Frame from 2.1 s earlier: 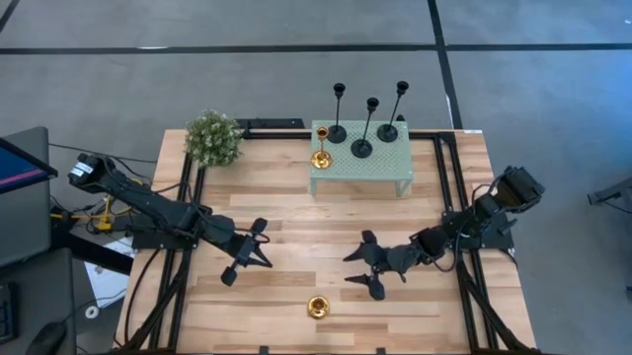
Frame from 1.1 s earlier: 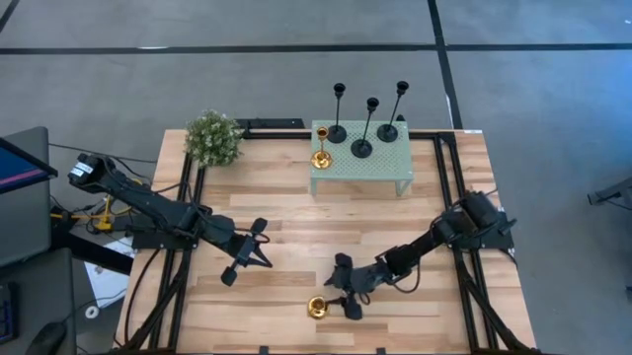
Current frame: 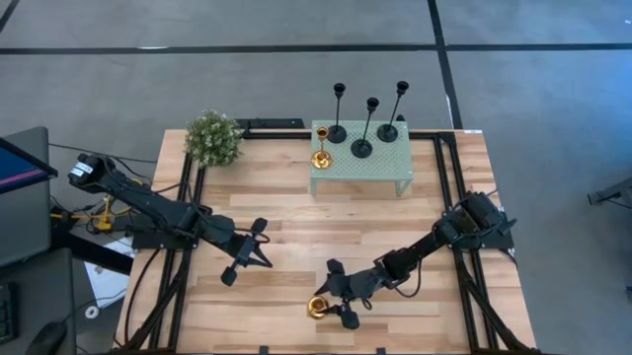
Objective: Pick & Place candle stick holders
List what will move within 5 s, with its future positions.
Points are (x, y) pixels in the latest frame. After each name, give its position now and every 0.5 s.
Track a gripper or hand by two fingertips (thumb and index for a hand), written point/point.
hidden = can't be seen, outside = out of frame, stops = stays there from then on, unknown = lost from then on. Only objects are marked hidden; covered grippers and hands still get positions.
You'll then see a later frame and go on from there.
gold candlestick holder: (318, 307) (321, 305) (323, 303) (326, 302) (352, 260) (377, 217) (398, 176) (406, 158) (405, 154) stops
robot's right gripper: (318, 313)/(314, 297) (316, 314)/(314, 306) (314, 310)/(314, 309) (319, 299)/(319, 298) (351, 252)/(351, 252) (375, 214)/(375, 214) (401, 167)/(401, 167) (407, 151)/(407, 151) (405, 147)/(405, 147) stops

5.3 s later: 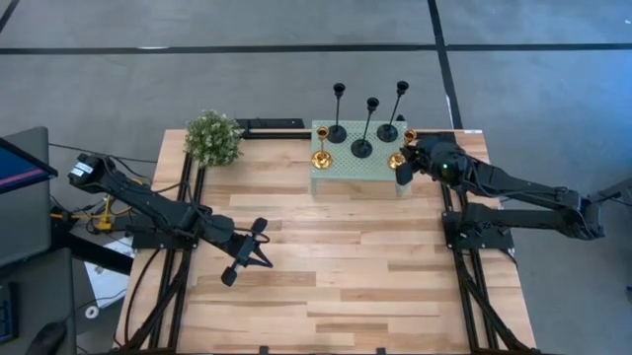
robot's right gripper: (400, 148)/(403, 146) (394, 152)/(407, 143) (392, 165)/(406, 152) (402, 188)/(411, 176) (401, 210)/(405, 197) (390, 220)/(394, 202) (389, 219)/(395, 202) (385, 213)/(391, 198) (382, 209)/(382, 208) stops

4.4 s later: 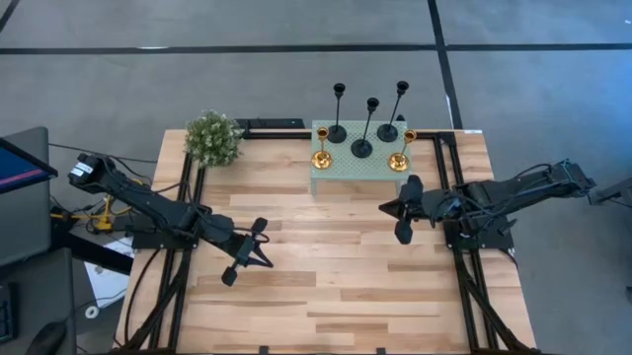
robot's left gripper: (272, 265)/(272, 266) (273, 265)/(273, 266) (263, 264)/(263, 264) (252, 246)/(252, 246) (246, 242)/(246, 243) (244, 242)/(244, 242) (243, 243)/(242, 243) (252, 234)/(252, 234) (252, 233)/(252, 233) (255, 213)/(255, 214) (257, 214)/(257, 215)
robot's right gripper: (379, 208)/(380, 207) (379, 206)/(379, 206) (379, 210)/(379, 209) (391, 204)/(391, 203) (401, 198)/(401, 197) (414, 193)/(414, 192) (421, 193)/(421, 192) (404, 202)/(404, 201) stops

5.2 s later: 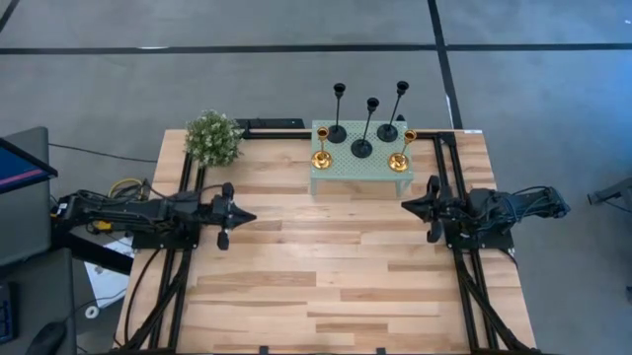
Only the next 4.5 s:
human hand: outside outside outside outside outside outside (10, 351)/(25, 333) (14, 350)/(31, 333) (21, 349)/(42, 331) (26, 348)/(48, 330)

